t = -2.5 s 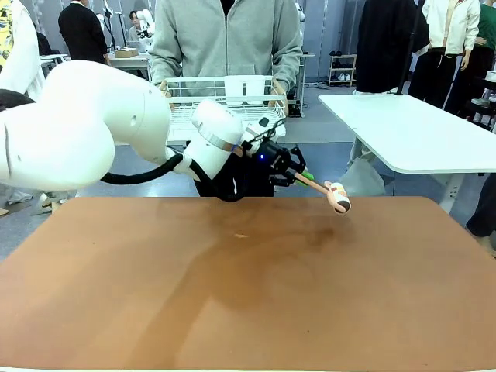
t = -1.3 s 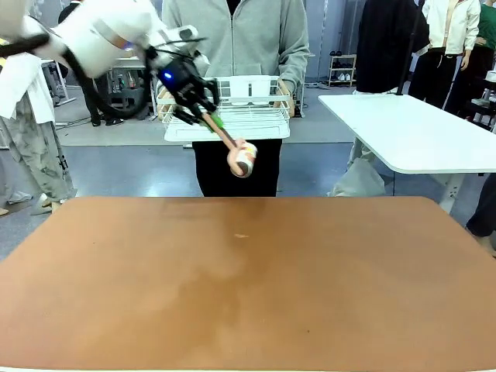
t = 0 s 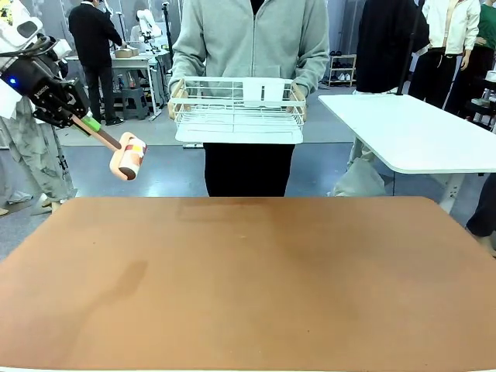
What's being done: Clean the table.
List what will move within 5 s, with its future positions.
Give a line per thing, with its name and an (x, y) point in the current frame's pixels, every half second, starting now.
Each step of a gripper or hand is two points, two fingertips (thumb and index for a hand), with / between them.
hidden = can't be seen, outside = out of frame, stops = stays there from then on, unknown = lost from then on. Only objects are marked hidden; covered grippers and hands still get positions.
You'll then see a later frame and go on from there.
pink lint roller: (119, 150) (118, 150) (117, 150) (117, 150) (117, 150) (117, 150) (117, 150) (117, 150) (116, 148) (96, 158) (101, 179)
white wire dish rack: (238, 111) (244, 115) (249, 120) (246, 156) (241, 192) (239, 202) (238, 206) (237, 210) stops
human hand on the left: (180, 88)/(182, 112) (186, 91)/(188, 116) (192, 94)/(193, 120) (184, 127)/(188, 151) (169, 158)/(172, 185) (177, 168)/(178, 189) (191, 172)/(188, 186) (205, 176)/(199, 183) (225, 177)/(219, 184) (202, 177)/(197, 182) (205, 179)/(200, 186)
human hand on the right: (295, 88)/(290, 111) (301, 92)/(296, 114) (307, 95)/(303, 117) (310, 124)/(306, 148) (313, 157)/(311, 184) (315, 168)/(315, 191) (316, 174)/(319, 190) (318, 179)/(322, 189) (305, 177)/(310, 186) (308, 175)/(313, 182) (295, 175)/(300, 183)
robot's left gripper: (97, 130)/(92, 134) (96, 130)/(91, 134) (96, 130)/(91, 134) (96, 130)/(91, 134) (96, 130)/(91, 134) (96, 130)/(91, 134) (96, 130)/(91, 134) (96, 130)/(91, 134) (96, 128)/(90, 132) (77, 138)/(70, 143) (85, 161)/(80, 168)

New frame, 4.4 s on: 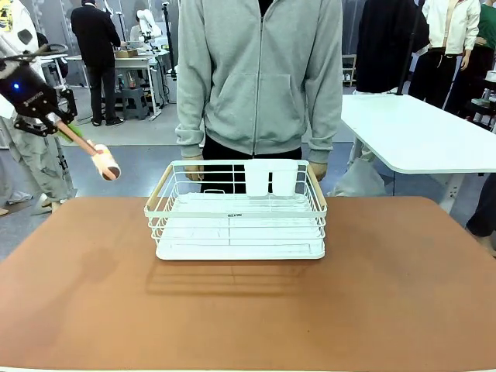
pink lint roller: (95, 154) (100, 175) (104, 190) (110, 199) (112, 206) (109, 213) (106, 218) (108, 225) stops
human hand on the left: (201, 177)/(196, 181) (204, 179)/(199, 185) (204, 180)/(200, 187) (204, 180)/(200, 187) (204, 180)/(199, 187) (202, 180)/(198, 188) (201, 180)/(198, 189) stops
human hand on the right: (310, 175)/(315, 182) (298, 175)/(303, 183) (292, 174)/(297, 184) stops
robot's left gripper: (81, 133)/(73, 138) (81, 156)/(75, 162) (94, 176)/(90, 183) (102, 185)/(100, 192) (105, 192)/(103, 199) (100, 201)/(97, 209) (98, 198)/(87, 224) (84, 184)/(65, 213) (74, 165)/(41, 190) (67, 190)/(25, 200) (65, 193)/(25, 201)

